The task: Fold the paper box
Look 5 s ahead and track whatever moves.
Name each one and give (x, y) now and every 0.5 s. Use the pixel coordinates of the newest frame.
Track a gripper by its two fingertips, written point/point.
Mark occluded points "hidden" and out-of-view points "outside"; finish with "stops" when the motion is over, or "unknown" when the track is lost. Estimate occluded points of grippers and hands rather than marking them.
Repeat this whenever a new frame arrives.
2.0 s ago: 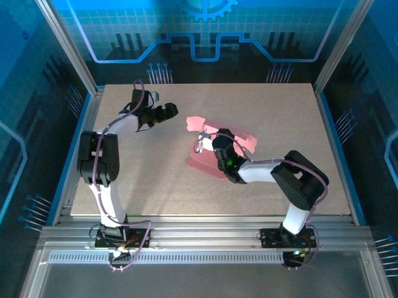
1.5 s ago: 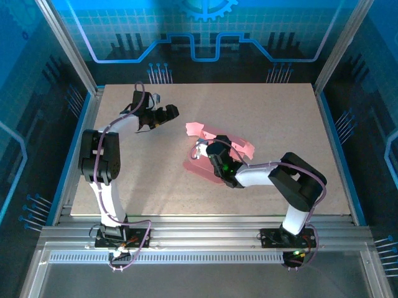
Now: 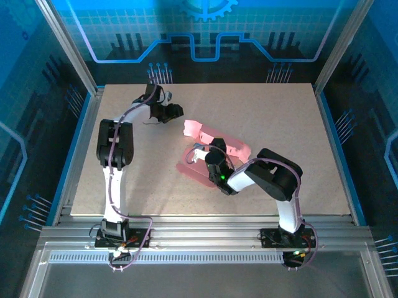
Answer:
pink paper box: (213, 153) (213, 153) (215, 155) (215, 155) (216, 156) (217, 157) (217, 159) (214, 164) (213, 162) stops
robot's left gripper: (175, 118)/(182, 115) (187, 124)/(193, 122) (186, 136)/(192, 134) (193, 132)/(198, 133) (195, 139)/(200, 140) (198, 139)/(202, 141) (192, 140)/(199, 143) (187, 147)/(195, 149) (179, 147)/(187, 148) (179, 145)/(187, 146) (182, 147)/(189, 149)

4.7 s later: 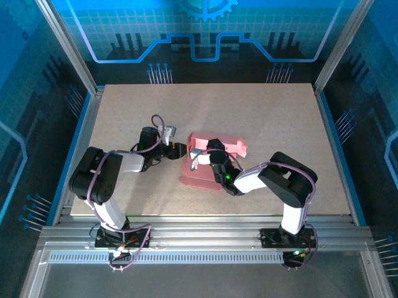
robot's left gripper: (179, 146)/(187, 147) (181, 148)/(189, 150) (180, 149)/(188, 152) (179, 148)/(187, 151) (185, 151)/(191, 154) (188, 149)/(194, 152) (191, 148)/(196, 150) (192, 146)/(196, 148) (194, 144)/(196, 145) stops
robot's right gripper: (213, 138)/(212, 138) (212, 139)/(212, 139) (214, 138)/(214, 138) (213, 139)/(213, 139) (213, 140)/(213, 140) (213, 142)/(213, 142) (213, 143)/(213, 143) (212, 144)/(212, 144) (211, 145)/(211, 145) (211, 145)/(211, 145) (209, 149)/(210, 144)

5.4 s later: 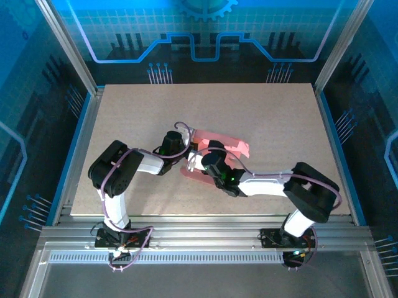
pink paper box: (215, 156) (215, 156) (216, 157) (216, 157) (213, 159) (210, 159) (207, 160) (210, 158) (213, 158) (214, 156) (202, 153)
robot's left gripper: (197, 144)/(197, 144) (198, 144)/(198, 144) (200, 145)/(200, 145) (200, 144)/(200, 144) (200, 144)/(200, 144) (200, 142)/(202, 143) (199, 142)/(203, 144) (201, 143)/(202, 143) (203, 144)/(203, 144) (203, 141)/(203, 141) (199, 122)/(200, 122)
robot's right gripper: (207, 157)/(211, 143) (206, 136)/(222, 121) (212, 124)/(229, 122) (201, 133)/(214, 135) (203, 136)/(211, 138) (204, 135)/(212, 139) (204, 137)/(211, 141) (204, 135)/(210, 138) (205, 135)/(215, 139) (220, 124)/(232, 129) (243, 121)/(256, 128)

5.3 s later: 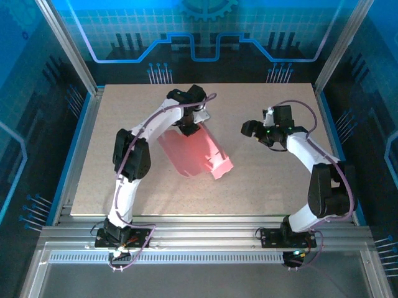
pink paper box: (195, 151) (187, 155) (189, 155) (190, 154) (190, 154) (190, 154) (192, 154) (196, 155) stops
robot's left gripper: (187, 132)/(188, 132) (179, 135)/(179, 135) (182, 131)/(183, 135) (200, 107)/(207, 126) (166, 91)/(189, 102) (131, 140)/(147, 129) (172, 140)/(175, 137) (197, 134)/(200, 132) (179, 135)/(189, 127) (153, 149)/(168, 142) (161, 135)/(180, 139)
robot's right gripper: (243, 130)/(256, 137) (239, 138)/(252, 144) (239, 137)/(252, 142) (238, 135)/(251, 139) (228, 137)/(244, 139) (211, 136)/(228, 131) (215, 141)/(232, 136) (231, 143)/(248, 139) (218, 141)/(230, 132) (214, 145)/(223, 136) (215, 147)/(222, 139)

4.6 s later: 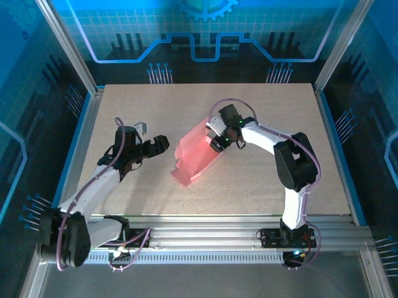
pink paper box: (197, 155) (197, 153) (198, 151) (197, 149) (199, 148) (200, 148) (200, 149) (200, 149) (200, 148) (209, 145) (215, 142)
robot's left gripper: (151, 147)/(166, 141) (164, 134)/(182, 139) (176, 132)/(186, 136) (178, 134)/(182, 135) (177, 134)/(178, 134) (178, 134)/(178, 134) (178, 135)/(178, 135) (177, 136)/(178, 136) (176, 136)/(179, 137) (167, 133)/(184, 133) (160, 145)/(171, 141)
robot's right gripper: (214, 146)/(222, 137) (215, 147)/(222, 140) (217, 146)/(220, 142) (217, 146)/(220, 143) (219, 147)/(221, 144) (216, 145)/(219, 141) (216, 146)/(218, 143) (217, 145)/(218, 144) (217, 143)/(217, 142) (225, 141)/(225, 141) (238, 144)/(239, 144)

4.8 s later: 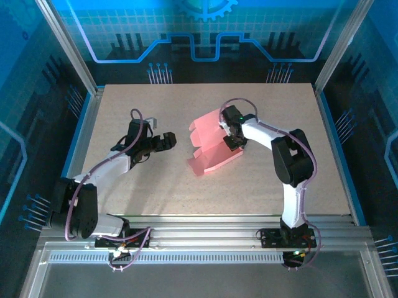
robot's left gripper: (155, 142)/(173, 139) (177, 145)/(181, 144) (191, 145)/(191, 145) (194, 151)/(194, 151) (196, 147)/(196, 147) (195, 144)/(196, 142) (179, 147)/(182, 143) (178, 163)/(186, 153) (188, 162)/(194, 154) (198, 155)/(201, 150) (204, 157)/(206, 156)
robot's right gripper: (235, 144)/(236, 143) (237, 145)/(238, 144) (235, 147)/(236, 146) (235, 148)/(235, 147) stops

